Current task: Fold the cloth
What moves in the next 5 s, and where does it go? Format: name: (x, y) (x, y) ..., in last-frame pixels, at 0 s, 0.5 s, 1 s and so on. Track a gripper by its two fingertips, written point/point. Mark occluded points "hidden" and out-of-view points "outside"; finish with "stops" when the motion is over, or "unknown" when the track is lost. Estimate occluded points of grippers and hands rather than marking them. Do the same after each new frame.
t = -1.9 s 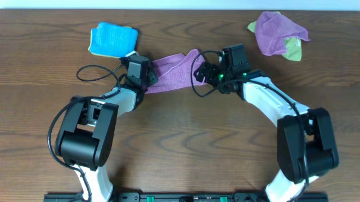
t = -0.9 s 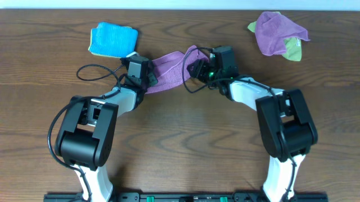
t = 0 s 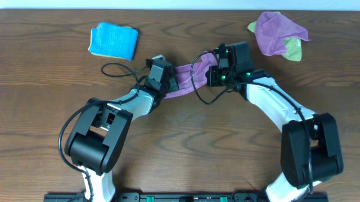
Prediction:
purple cloth: (191, 76) (177, 81) (167, 81) (162, 79) (159, 78) (158, 82) (159, 84) (160, 83) (159, 82) stops
robot's left gripper: (171, 80)/(171, 80) (167, 79)/(167, 79) (150, 69)/(151, 69) (137, 66)/(137, 65) (129, 66)/(130, 66) (120, 65)/(121, 65) (119, 66)/(120, 66) (119, 66)/(120, 66) (119, 66)/(120, 66) (119, 65)/(119, 65) (120, 68)/(121, 68)
robot's right gripper: (207, 75)/(207, 75) (184, 80)/(184, 80) (180, 80)/(180, 80) (173, 78)/(173, 78) (169, 74)/(169, 74) (156, 81)/(156, 81) (152, 84)/(152, 84) (147, 89)/(151, 85) (137, 101)/(147, 90) (165, 73)/(180, 69) (163, 74)/(176, 76)

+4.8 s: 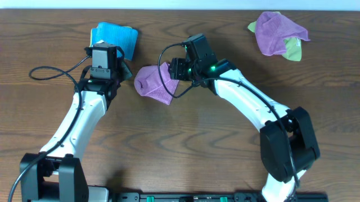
purple cloth: (157, 82) (157, 82) (156, 82) (157, 82) (156, 82) (155, 81) (154, 79) (153, 76) stops
robot's left gripper: (119, 67)/(119, 66) (121, 75)/(122, 75) (123, 77)/(123, 77) (123, 77)/(123, 77) (123, 77)/(123, 77) (123, 77)/(124, 77) (126, 81)/(126, 80) (126, 81)/(126, 81) (125, 81)/(126, 81) (122, 81)/(122, 80) (122, 84)/(125, 82)
robot's right gripper: (168, 70)/(182, 72) (161, 75)/(172, 76) (162, 75)/(173, 75) (164, 75)/(169, 75) (157, 68)/(157, 68) (150, 63)/(150, 63) (148, 63)/(148, 63) (139, 58)/(145, 58) (132, 61)/(141, 59) (148, 54)/(167, 53) (173, 53)/(196, 50)

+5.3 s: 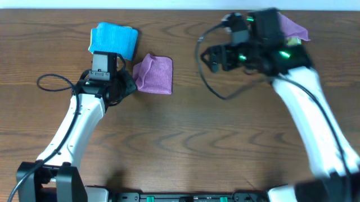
purple cloth: (153, 75) (153, 75) (153, 75) (153, 75) (153, 75) (153, 75) (155, 75) (157, 75) (144, 59) (130, 44) (117, 28)
robot's left gripper: (128, 88)/(135, 83) (134, 96)/(141, 91) (138, 104)/(146, 93) (134, 102)/(142, 86) (134, 99)/(142, 83) (139, 92)/(145, 76) (146, 85)/(149, 76) (150, 81)/(150, 81) (142, 42)/(142, 42) (122, 22)/(122, 22) (114, 26)/(115, 26)
robot's right gripper: (206, 57)/(232, 50) (242, 111)/(271, 103) (244, 132)/(273, 124) stops

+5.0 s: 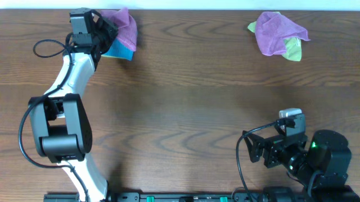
purple cloth: (117, 28) (118, 33) (115, 35) stops
robot's left gripper: (114, 26)/(115, 26) (112, 33)/(112, 33) (105, 40)/(107, 37) (98, 45)/(110, 30) (88, 37)/(104, 22) (86, 42)/(108, 27) (76, 61)/(105, 48) (75, 106)/(106, 96) (68, 115)/(102, 106) (79, 120)/(112, 118) (87, 132)/(119, 136)

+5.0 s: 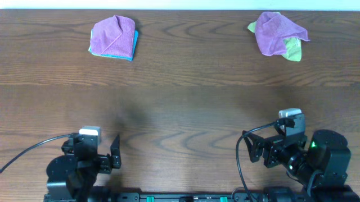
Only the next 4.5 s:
robot's left gripper: (87, 132)/(119, 136) (89, 135)/(119, 138) (86, 139)/(116, 139) (87, 142)/(115, 140) stops
robot's right gripper: (244, 132)/(273, 125) (244, 132)/(273, 125) (244, 132)/(273, 125) (244, 132)/(273, 125) (244, 132)/(273, 125) (245, 133)/(275, 126) (247, 139)/(276, 133) (244, 141)/(273, 135) (248, 139)/(277, 136) (248, 139)/(277, 136)

